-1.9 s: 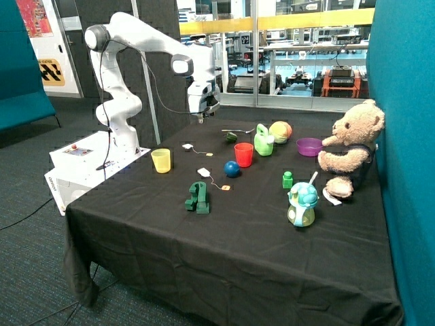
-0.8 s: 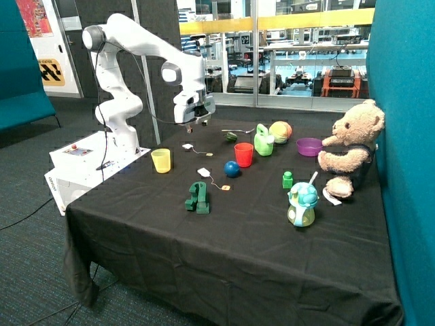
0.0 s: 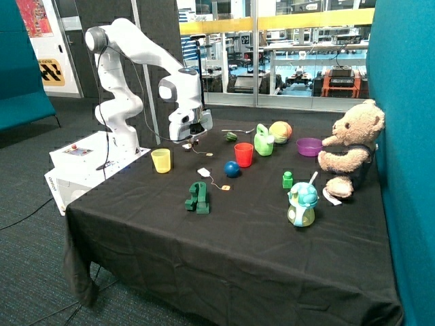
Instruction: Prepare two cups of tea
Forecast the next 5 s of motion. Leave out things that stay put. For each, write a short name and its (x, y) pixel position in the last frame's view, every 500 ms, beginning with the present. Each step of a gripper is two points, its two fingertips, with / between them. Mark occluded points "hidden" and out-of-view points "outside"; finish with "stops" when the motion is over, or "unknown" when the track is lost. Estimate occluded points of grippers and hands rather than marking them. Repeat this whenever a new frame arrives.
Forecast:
gripper: (193, 147)/(195, 146) (195, 155)/(201, 152) (197, 162)/(207, 158) (198, 167)/(209, 161) (196, 168)/(207, 163) (196, 171)/(206, 165) (197, 173)/(206, 167) (199, 173)/(208, 168) (200, 174)/(208, 170) (201, 174)/(207, 171) (199, 172)/(204, 170)

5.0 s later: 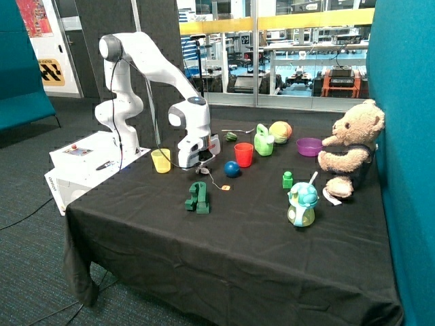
tea bag with orange tag: (204, 171) (202, 170) (206, 162) (218, 148) (232, 137) (237, 132) (238, 132) (235, 136) (232, 135) (239, 135) (250, 130)
gripper: (199, 172)/(204, 170) (198, 171)/(199, 170) (202, 164)/(202, 163) (215, 149)/(215, 149) (230, 136)/(230, 136) (235, 131)/(236, 130) (234, 132)/(235, 132) (231, 137)/(231, 137) (228, 137)/(229, 136) (235, 136)/(235, 135) (245, 132)/(246, 132)

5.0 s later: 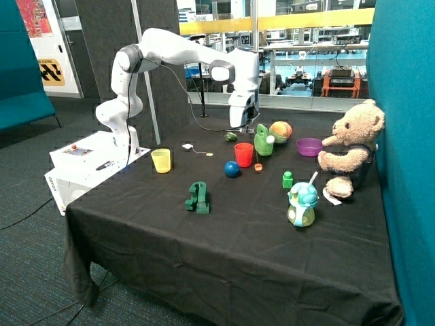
tea bag with orange tag: (250, 130) (249, 133) (243, 138) (243, 139) (243, 141) (245, 141) (245, 141) (246, 141) hidden hidden hidden
gripper: (245, 132)/(246, 132) (245, 134)/(245, 134) (239, 138)/(239, 138) (239, 140)/(239, 140) (240, 142)/(240, 141) (240, 142)/(241, 141) (241, 142)/(241, 141) (241, 141)/(242, 141) (240, 143)/(245, 138) (240, 140)/(244, 135) (231, 134)/(235, 129)

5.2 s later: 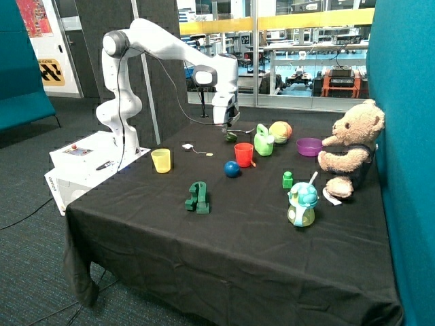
gripper: (226, 132)/(230, 128) (217, 127)/(222, 123) (209, 124)/(214, 121) (200, 122)/(206, 118) (192, 126)/(199, 122) (187, 132)/(194, 128) (183, 136)/(189, 131) (179, 141)/(187, 137) (182, 144)/(190, 140) (183, 146)/(191, 141) (183, 148)/(191, 143)

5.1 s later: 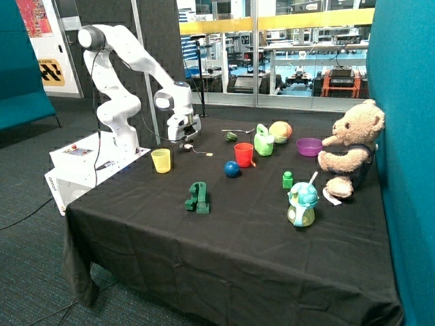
tea bag with yellow tag: (188, 146) (188, 146) (188, 146) (189, 146) (189, 145) (192, 137) (194, 128) (190, 129) (184, 134) (178, 140) (170, 141)
gripper: (184, 148)/(192, 143) (184, 150)/(192, 145) (185, 150)/(192, 146) (188, 149)/(190, 148) (188, 148)/(188, 148) (192, 139)/(192, 139) (193, 130)/(193, 130) (188, 131)/(188, 131) (183, 137)/(183, 137) (176, 142)/(176, 142) (169, 144)/(169, 144)

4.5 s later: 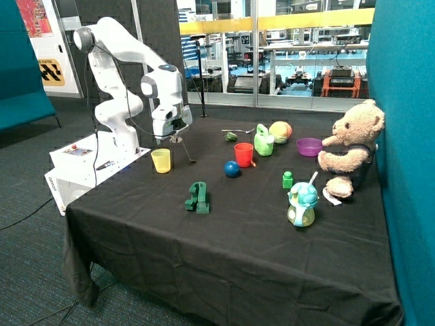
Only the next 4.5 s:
tea bag with yellow tag: (178, 140) (171, 141) (162, 142) (159, 145) (162, 146) (167, 147) hidden hidden hidden hidden
gripper: (176, 142)/(176, 142) (170, 144)/(170, 144) (161, 145)/(161, 145) (156, 147)/(157, 147) (161, 149)/(161, 149) (166, 149)/(166, 149) (163, 151)/(165, 149) (160, 151)/(165, 147) (166, 145)/(170, 142) (170, 141)/(174, 138)

